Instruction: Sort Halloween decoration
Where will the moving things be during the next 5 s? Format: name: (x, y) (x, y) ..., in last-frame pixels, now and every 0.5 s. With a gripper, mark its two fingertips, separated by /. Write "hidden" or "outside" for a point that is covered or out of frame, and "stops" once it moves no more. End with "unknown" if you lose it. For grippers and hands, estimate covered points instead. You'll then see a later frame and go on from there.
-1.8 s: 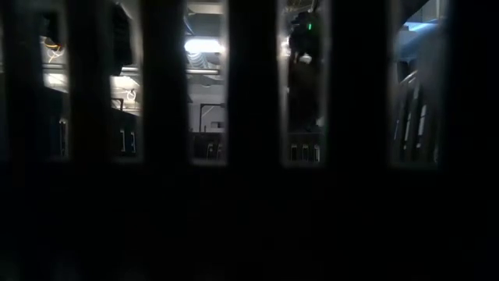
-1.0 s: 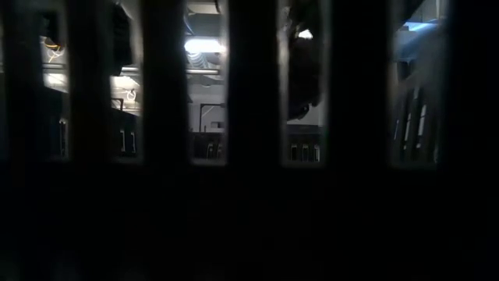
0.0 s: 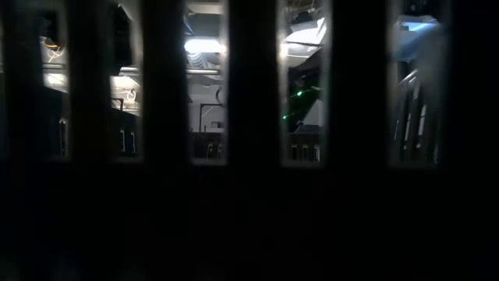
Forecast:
right gripper: (269, 144)/(281, 148) (272, 148)/(285, 152) (269, 144)/(281, 148) (272, 111)/(284, 107) (274, 93)/(287, 85) (275, 85)/(290, 77) (277, 78)/(292, 70) outside outside outside outside

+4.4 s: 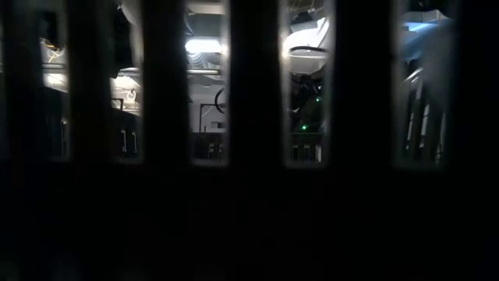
dark slotted plastic basket: (251, 152) (251, 152) (252, 152) (250, 152) (243, 153) (239, 152) (239, 152) (242, 152) stops

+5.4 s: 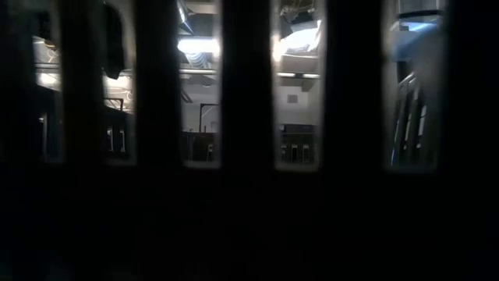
dark slotted plastic basket: (245, 153) (245, 153) (250, 153) (255, 154) stops
left gripper: outside outside outside (187, 66)/(182, 55) (191, 65)/(187, 54) (191, 63)/(187, 52) (191, 66)/(187, 55) (191, 98)/(187, 86) (195, 94)/(191, 82) (198, 81)/(194, 71) (199, 75)/(195, 64)
right gripper: outside outside outside outside outside outside (212, 67)/(218, 55) (226, 100)/(245, 112) (218, 87)/(232, 97) stops

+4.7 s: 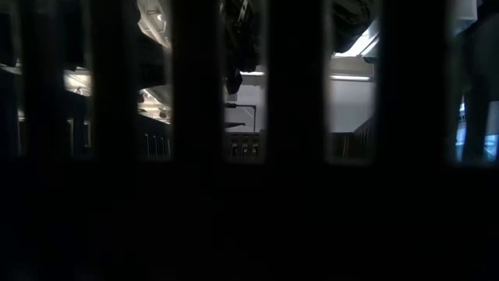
left gripper: (199, 76)/(195, 66) (199, 73)/(195, 62) (199, 75)/(195, 64) (199, 77)/(195, 66) (199, 77)/(195, 66) (199, 78)/(195, 67) (197, 74)/(193, 63) (148, 76)/(144, 59) (78, 71)/(76, 47) (85, 56)/(85, 39) (102, 84)/(99, 70)
right gripper: (218, 84)/(232, 94) (218, 84)/(232, 94) (217, 85)/(230, 95) (217, 86)/(228, 95) (216, 86)/(228, 96) (216, 86)/(227, 96) (216, 88)/(228, 98) (215, 75)/(223, 68) (218, 63)/(219, 37) (251, 88)/(254, 73) (303, 106)/(313, 101)

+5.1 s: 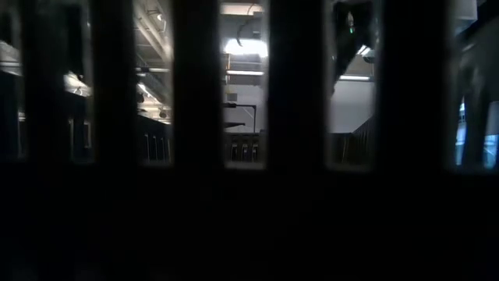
left gripper: (105, 90)/(101, 76) (183, 58)/(179, 48) (187, 69)/(183, 59) (187, 72)/(183, 62) (187, 75)/(183, 66) (188, 77)/(184, 68) (189, 80)/(185, 70) (189, 80)/(185, 71) (189, 80)/(185, 71) (189, 80)/(185, 71) (194, 85)/(190, 74)
right gripper: (313, 109)/(324, 106) outside outside outside outside outside (301, 146)/(313, 149) (284, 138)/(294, 142) (264, 128)/(271, 132) (243, 118)/(248, 121) (228, 99)/(231, 104)

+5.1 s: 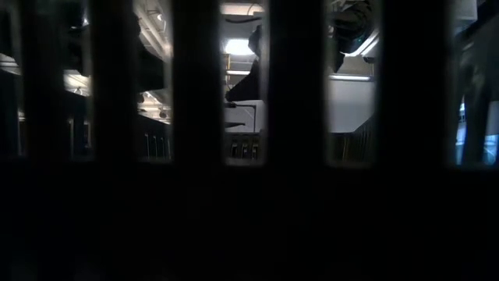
left gripper: (195, 86)/(191, 75) (192, 102)/(194, 91) (188, 108)/(195, 97) (184, 109)/(195, 98) (183, 111)/(195, 99) (184, 111)/(195, 99) (186, 109)/(195, 98) (186, 109)/(195, 98) (186, 109)/(195, 98) (186, 103)/(192, 92) (187, 96)/(187, 85)
right gripper: (225, 95)/(228, 101) (225, 95)/(228, 101) (225, 93)/(228, 99) (218, 83)/(222, 91) (216, 81)/(220, 88) (215, 78)/(218, 86) (215, 78)/(218, 86) (216, 79)/(219, 87) (217, 80)/(220, 88) (220, 80)/(223, 89) (224, 80)/(227, 90)

